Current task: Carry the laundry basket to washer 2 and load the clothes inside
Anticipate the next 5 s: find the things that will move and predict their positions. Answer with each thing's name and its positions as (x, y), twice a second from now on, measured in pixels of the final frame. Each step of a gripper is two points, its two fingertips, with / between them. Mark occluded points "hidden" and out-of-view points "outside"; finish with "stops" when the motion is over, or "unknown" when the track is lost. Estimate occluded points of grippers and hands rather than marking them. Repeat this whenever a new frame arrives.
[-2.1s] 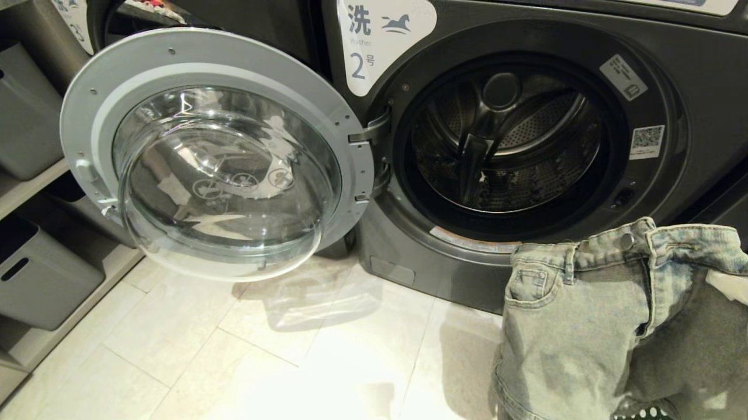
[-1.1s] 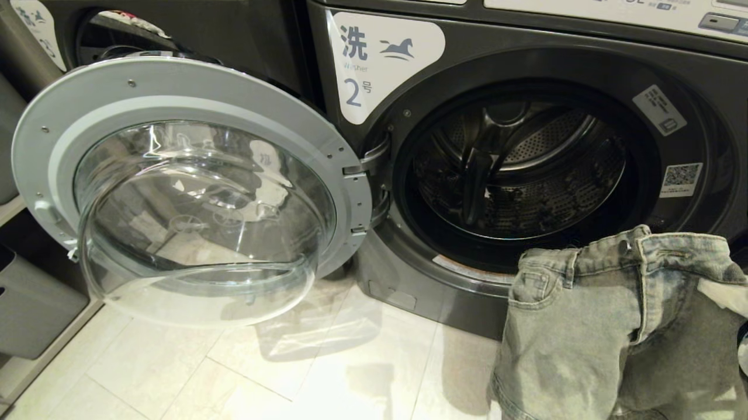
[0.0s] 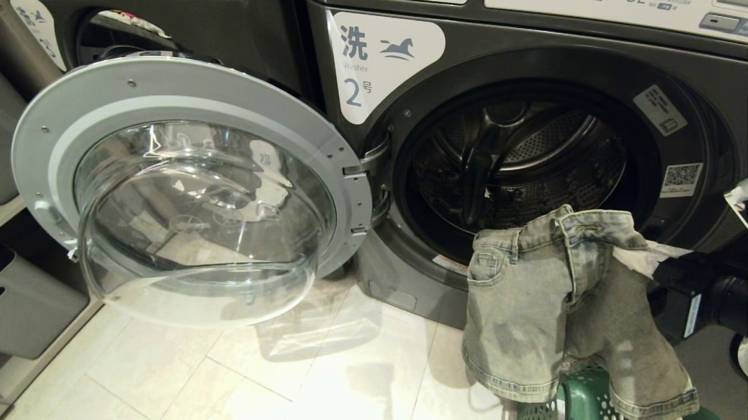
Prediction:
light denim shorts: (570, 313) (565, 305) (561, 297) (566, 295) (564, 286) (554, 277) (554, 275) (547, 278) (547, 274) (542, 278) (541, 279)
robot's right gripper: (617, 247)/(621, 245) (605, 240)/(609, 239) (605, 233)/(609, 232) (611, 230)/(615, 228) (614, 226)/(617, 224) (611, 216)/(615, 215) (603, 214)/(606, 213) (592, 216)/(596, 214) (583, 211)/(587, 210) (578, 219)/(582, 217) (575, 220)/(579, 219)

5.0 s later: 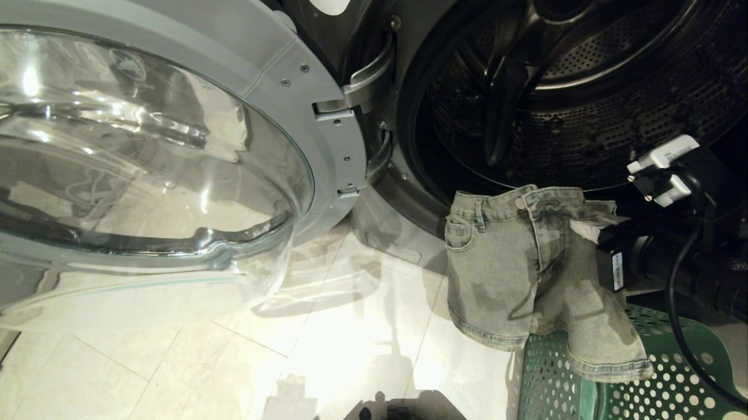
light denim shorts: (541, 279) (540, 279) (538, 279) (535, 280) (534, 280) (540, 264) (546, 239) (546, 212) (545, 188) (539, 179) (530, 176)
robot's right gripper: (575, 220)/(579, 219) (572, 220)/(575, 219) (567, 221)/(571, 219) (565, 222)/(569, 220) (566, 224)/(569, 222) (576, 202)/(579, 200) (575, 163)/(579, 161) (575, 122)/(580, 120) (582, 65)/(587, 63) (570, 70)/(574, 69) (544, 74)/(547, 73)

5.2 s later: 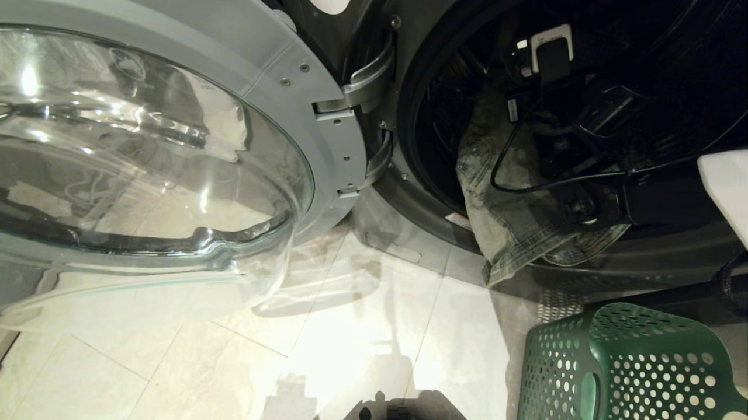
light denim shorts: (526, 175) (523, 167) (522, 154) (521, 140) (521, 138) (519, 139) (513, 142) (508, 146) (505, 150) stops
robot's right gripper: (539, 66)/(542, 65) (533, 58)/(536, 57) (562, 29)/(566, 28) (587, 1)/outside outside (583, 3)/(587, 2) (556, 23)/(579, 18) (526, 64)/(579, 51) (531, 114)/(595, 95) (512, 152)/(580, 132) (495, 181)/(561, 160)

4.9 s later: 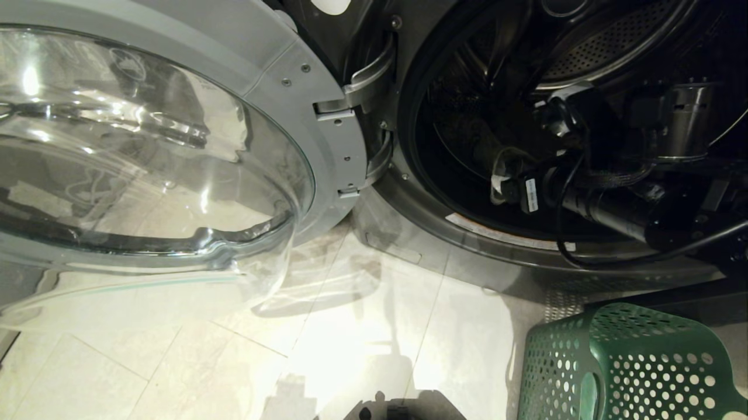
robot's right gripper: (496, 177)/(563, 156) (492, 191)/(534, 178) (499, 191)/(501, 191) (500, 188)/(502, 187) (493, 189)/(522, 182) (469, 192)/(514, 183) (486, 176)/(488, 175) (499, 141)/(501, 141) (509, 98)/(512, 98) (515, 103)/(518, 103) (502, 105)/(535, 103)

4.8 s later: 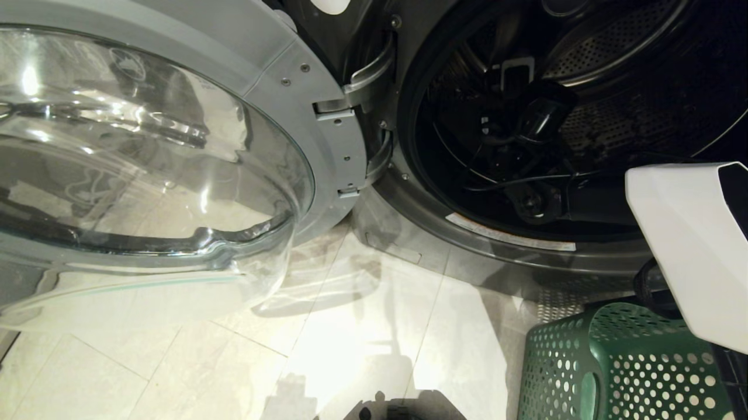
robot's right gripper: (508, 103)/(529, 102) (496, 116)/(541, 112) (505, 120)/(566, 115) (520, 163)/(577, 153) (585, 211)/(588, 210) (671, 320)/(674, 318) (717, 399)/(720, 397) outside outside outside outside

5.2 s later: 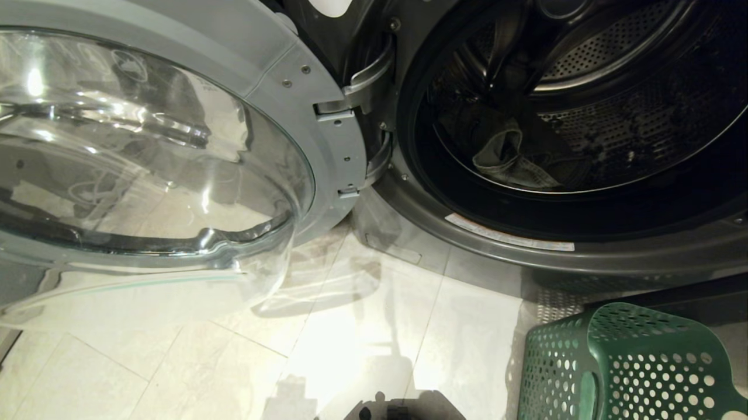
light denim shorts: (508, 144) (508, 144) (508, 144) (508, 144) (506, 147) (498, 163) (487, 183) (477, 203) (467, 221) (462, 230) (458, 237)

